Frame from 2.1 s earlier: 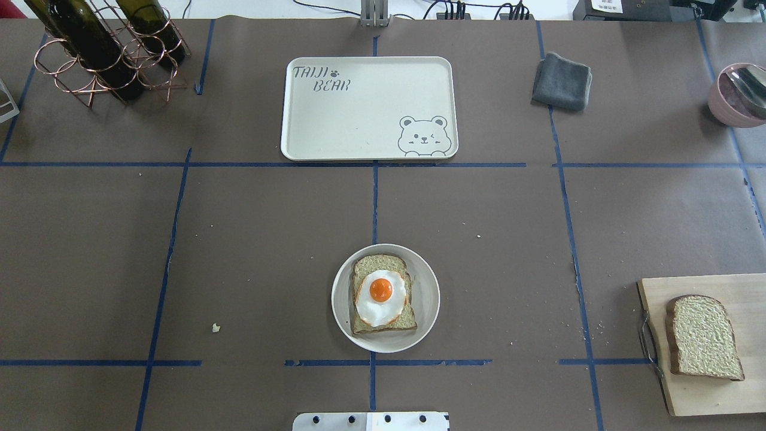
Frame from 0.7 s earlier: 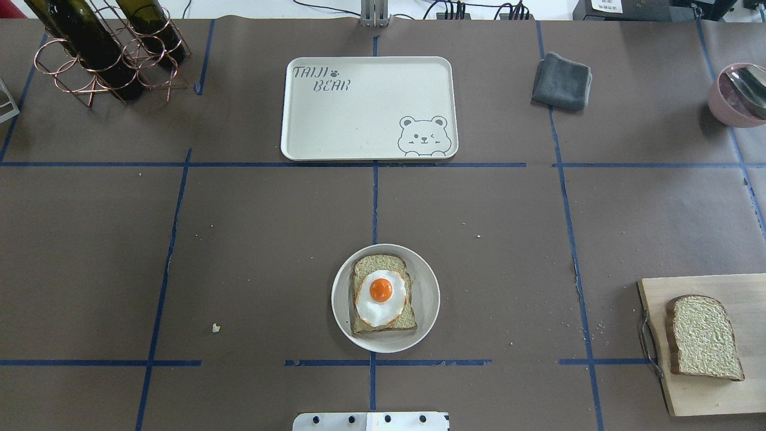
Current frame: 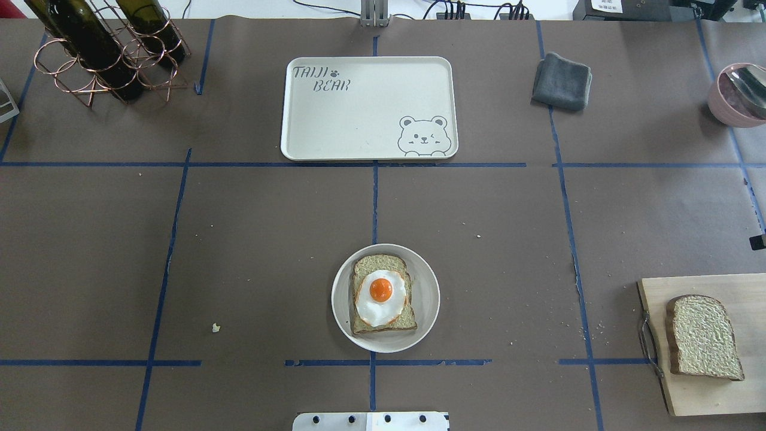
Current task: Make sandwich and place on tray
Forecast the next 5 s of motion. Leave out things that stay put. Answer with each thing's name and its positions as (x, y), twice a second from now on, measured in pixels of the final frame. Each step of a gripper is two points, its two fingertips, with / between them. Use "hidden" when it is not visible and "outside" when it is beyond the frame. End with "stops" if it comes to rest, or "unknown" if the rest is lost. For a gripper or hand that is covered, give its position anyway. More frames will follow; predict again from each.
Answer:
plain bread slice: (704, 338) (704, 338) (704, 338) (704, 338) (704, 338) (704, 338) (707, 338) (703, 336) (674, 315) (607, 265) (494, 255)
robot's left gripper: outside outside/(6, 115) stops
robot's right gripper: (754, 244)/outside (740, 298)/outside (720, 323)/(760, 322) (720, 332)/(761, 331) (720, 341)/(758, 340) (724, 345)/(746, 344) (733, 346)/(738, 346) (728, 342)/(731, 342) (703, 321)/(705, 321) (634, 262)/(635, 262) (520, 224)/(522, 224)

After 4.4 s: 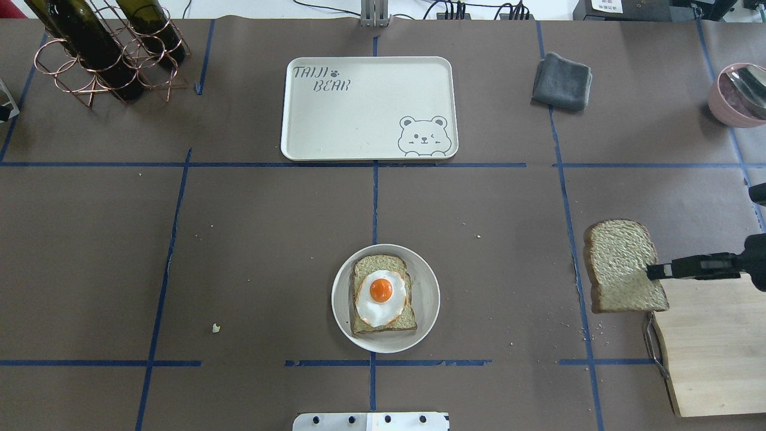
plain bread slice: (624, 267) (510, 257) (420, 255) (388, 274) (376, 283) stops
robot's left gripper: outside/(6, 116) outside/(6, 116) outside/(6, 117) outside/(6, 118) outside/(5, 118) outside/(21, 113) (64, 126)/(104, 131) (161, 184)/(203, 182) (241, 239)/(286, 234) (289, 277)/(328, 272) (313, 300)/(342, 296)
robot's right gripper: (648, 272)/(650, 272) (537, 221)/(539, 222) (434, 269)/(436, 269) (398, 285)/(401, 285) (404, 288)/(406, 288) (399, 288)/(417, 289) (424, 256)/(470, 260) (493, 206)/(543, 202) (560, 178)/(609, 168) (595, 165)/(643, 157) (610, 160)/(660, 153)

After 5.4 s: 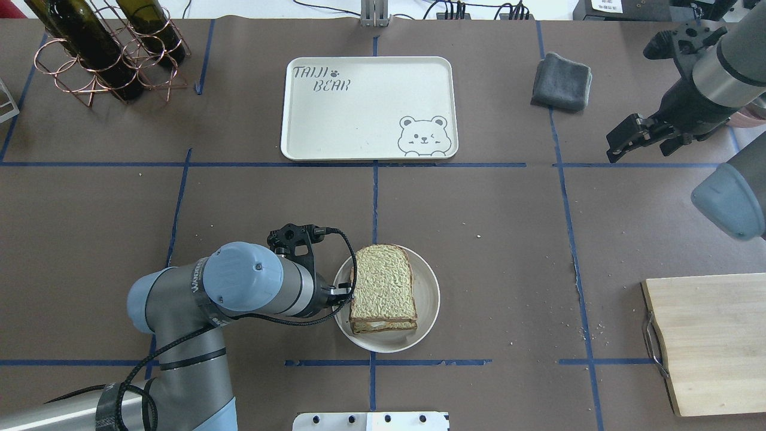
plain bread slice: (382, 284) (387, 283) (396, 278) (390, 205) (384, 132) (366, 85) (360, 80) (359, 85) stops
round white plate: (385, 298) (390, 297) (399, 292) (394, 220) (389, 149) (373, 98) (367, 92) stops
bread slice with egg topping: (383, 296) (387, 295) (396, 291) (392, 221) (388, 152) (372, 103) (365, 96) stops
fried egg: (381, 297) (385, 296) (394, 292) (389, 221) (384, 150) (370, 100) stops
robot's left gripper: (327, 303)/(343, 301) (339, 301)/(342, 301) (346, 295)/(348, 295) (338, 243)/(340, 242) (345, 167)/(347, 166) (341, 129)/(342, 128) (339, 123)/(340, 121) (327, 131)/(337, 117) (284, 158)/(314, 129) (216, 153)/(259, 142) (103, 119)/(150, 131)
robot's right gripper: (611, 159)/(660, 152) (612, 157)/(661, 151) (616, 151)/(666, 145) (631, 148)/(681, 143) (646, 151)/(698, 147) (650, 155)/(702, 152) (651, 155)/(702, 152) (651, 154)/(703, 151) (651, 153)/(703, 151) (667, 151)/(720, 149) (734, 149)/outside

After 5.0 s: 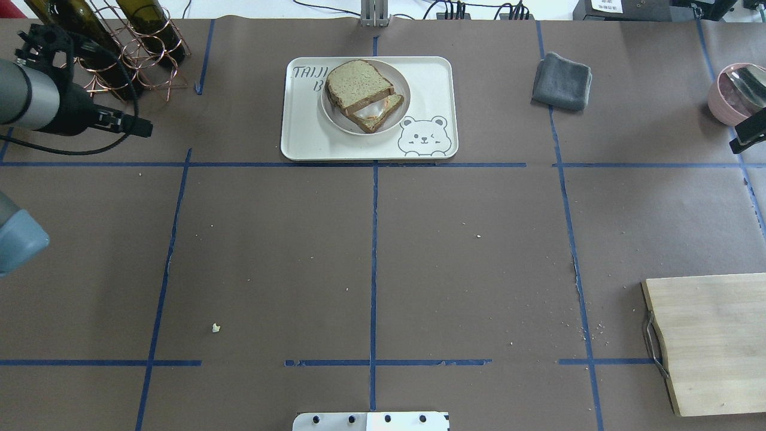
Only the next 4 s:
robot's left gripper: (103, 119)/(150, 131) outside/(14, 99) outside outside outside stops
robot's right gripper: (734, 149)/outside outside outside outside outside outside outside stops

